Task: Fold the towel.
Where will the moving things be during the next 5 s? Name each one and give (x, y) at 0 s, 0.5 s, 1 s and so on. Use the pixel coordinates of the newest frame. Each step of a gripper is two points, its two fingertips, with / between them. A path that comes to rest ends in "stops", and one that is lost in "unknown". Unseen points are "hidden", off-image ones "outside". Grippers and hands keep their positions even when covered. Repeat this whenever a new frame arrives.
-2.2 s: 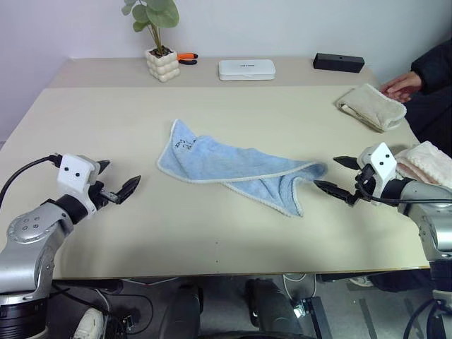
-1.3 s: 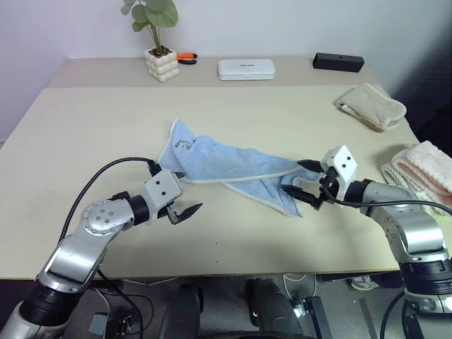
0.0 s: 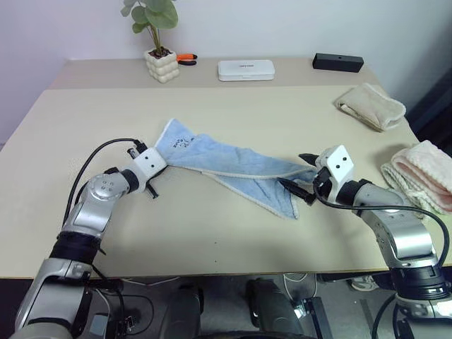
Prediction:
light blue towel: (233, 165) (226, 171) (224, 173) (223, 174) (225, 172) (227, 147) (201, 84) (213, 168) (213, 170) (210, 166) (206, 165)
left gripper: (167, 163)/(169, 165) (157, 178)/(159, 181) (155, 184)/(157, 186) (156, 186)/(158, 188) (156, 181)/(158, 184) (138, 138)/(140, 141) (105, 63)/(107, 67) (122, 184)/(124, 188) (129, 173)/(132, 175) (132, 159)/(139, 164) (118, 156)/(132, 163)
right gripper: (298, 155)/(278, 179) (309, 148)/(292, 175) (305, 150)/(293, 177) (297, 152)/(290, 176) (292, 144)/(293, 158) (304, 113)/(304, 117) (319, 66)/(319, 70) (310, 179)/(308, 183) (297, 154)/(296, 157) (287, 134)/(283, 145) (294, 138)/(282, 158)

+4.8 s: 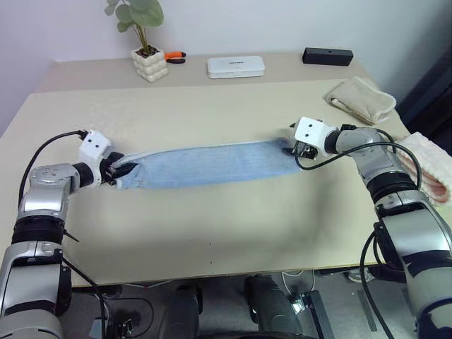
light blue towel: (208, 165) (205, 164) (205, 162) (205, 162) (225, 163) (241, 166) (234, 169) stops
left gripper: (124, 155)/(138, 164) (109, 158)/(123, 162) (128, 157)/(143, 162) (188, 175)/(201, 187) (212, 183)/(223, 197) (214, 182)/(225, 196) (214, 185)/(226, 199) (207, 190)/(220, 201) (200, 190)/(213, 196) (200, 169)/(205, 165) (178, 169)/(180, 165)
right gripper: (290, 126)/(282, 149) (301, 155)/(283, 172) (297, 172)/(280, 180) (290, 163)/(285, 169) (299, 153)/(299, 156) (288, 153)/(288, 157) (257, 165)/(255, 171) (272, 149)/(269, 153) (260, 163)/(256, 171) (253, 141)/(240, 174) (249, 153)/(237, 186)

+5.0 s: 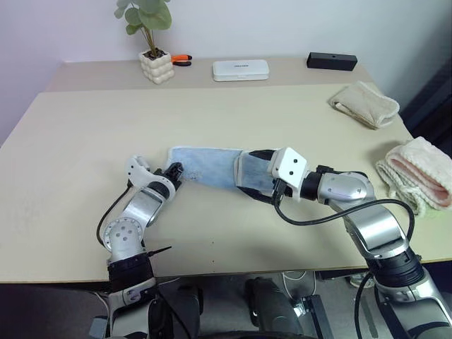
light blue towel: (232, 168) (191, 158) (205, 160) (205, 162) (206, 163) (204, 164) (203, 165) (199, 165) (251, 145) (339, 122) (348, 136)
left gripper: (178, 169)/(180, 165) (145, 146)/(147, 143) (222, 158)/(225, 160) (211, 164)/(232, 172) (162, 144)/(165, 145) (176, 155)/(180, 156) (170, 164)/(173, 167) (173, 178)/(177, 181) (187, 181)/(191, 185) (199, 180)/(203, 183) (204, 179)/(208, 182)
right gripper: (249, 153)/(237, 186) (251, 157)/(239, 191) (251, 157)/(239, 190) (253, 159)/(241, 191) (237, 150)/(236, 154) (230, 156)/(225, 164) (242, 157)/(225, 167) (229, 164)/(218, 165) (266, 141)/(266, 144) (353, 116)/(353, 121) (366, 126)/(366, 135)

